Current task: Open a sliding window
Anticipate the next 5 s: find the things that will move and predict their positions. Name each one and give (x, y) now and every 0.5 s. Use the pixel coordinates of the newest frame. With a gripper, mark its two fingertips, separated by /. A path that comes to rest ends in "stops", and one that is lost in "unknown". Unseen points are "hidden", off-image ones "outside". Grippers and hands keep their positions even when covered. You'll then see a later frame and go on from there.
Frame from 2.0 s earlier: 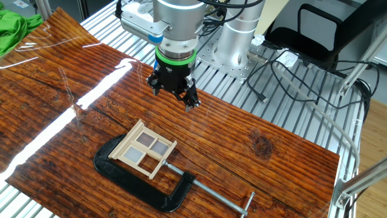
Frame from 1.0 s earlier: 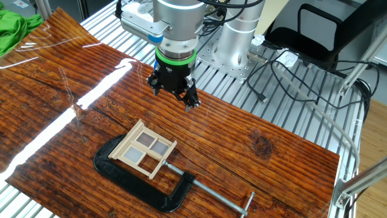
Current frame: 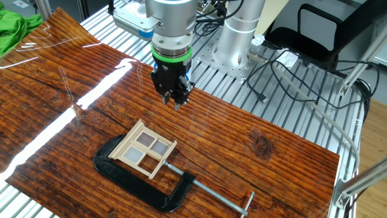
gripper: (179, 108)/(165, 101) (172, 105)/(172, 105) (172, 107)/(172, 107) (168, 110)/(168, 110) (165, 116)/(165, 116) (159, 122)/(159, 122) (154, 128)/(154, 128) (151, 132)/(151, 132) (149, 136)/(149, 136) (148, 138)/(148, 138) (148, 139)/(148, 139)

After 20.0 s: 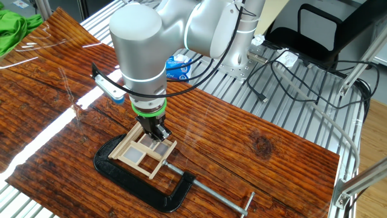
small sliding window pane: (148, 142) (149, 142) (150, 143) (151, 143) (151, 143) (151, 143) (152, 143) (153, 144) (154, 143) stops
gripper: (156, 141)/(156, 141) (158, 141)/(158, 141) (158, 141)/(158, 141) (159, 142)/(159, 142) (160, 142)/(160, 142) (161, 142)/(161, 142) stops

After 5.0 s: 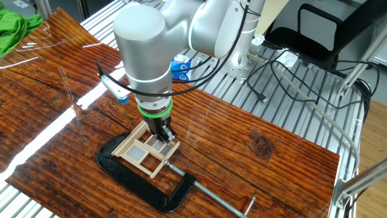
gripper: (164, 142)/(164, 142) (160, 140)/(160, 140) (157, 138)/(157, 138) (153, 137)/(153, 137) (151, 136)/(151, 136) stops

